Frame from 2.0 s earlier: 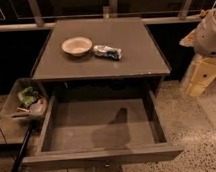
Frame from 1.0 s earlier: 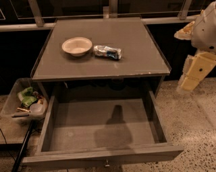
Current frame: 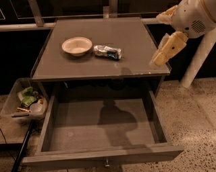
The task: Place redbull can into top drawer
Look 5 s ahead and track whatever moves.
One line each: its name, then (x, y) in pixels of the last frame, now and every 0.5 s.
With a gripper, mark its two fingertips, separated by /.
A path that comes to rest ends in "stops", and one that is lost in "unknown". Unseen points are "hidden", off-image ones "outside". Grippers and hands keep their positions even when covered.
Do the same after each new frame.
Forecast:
robot gripper: (153, 65)/(157, 18) (150, 66)/(153, 18) (139, 64)/(141, 18) (128, 63)/(132, 20) (122, 62)/(126, 22) (118, 61)/(123, 24) (114, 61)/(118, 29) (110, 63)/(114, 33) (109, 64)/(113, 37) (108, 62)/(111, 41) (108, 59)/(110, 45)

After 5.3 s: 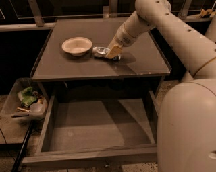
crushed silver Red Bull can: (107, 54) (107, 54) (108, 53) (111, 51) (113, 47) (121, 51) (129, 61) (130, 80) (128, 90) (121, 99) (116, 105)
robot gripper: (108, 57)/(109, 47) (108, 57)/(109, 47) (110, 56)/(110, 46) (112, 54)/(113, 44) (115, 51)/(115, 41) (124, 57)/(125, 44) (131, 68)/(133, 53) (131, 87)/(134, 72) (128, 97)/(131, 83) (121, 105)/(124, 92) (116, 111)/(119, 99)

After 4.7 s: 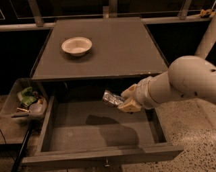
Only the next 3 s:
crushed silver Red Bull can: (119, 101) (115, 107) (113, 111) (111, 114) (111, 115) (110, 117) (112, 119)
robot gripper: (119, 108)/(122, 95) (115, 112)/(118, 101) (113, 116)/(116, 105) (111, 118)/(115, 108) (111, 119)/(115, 109) (110, 121)/(114, 110) (109, 124)/(116, 108)

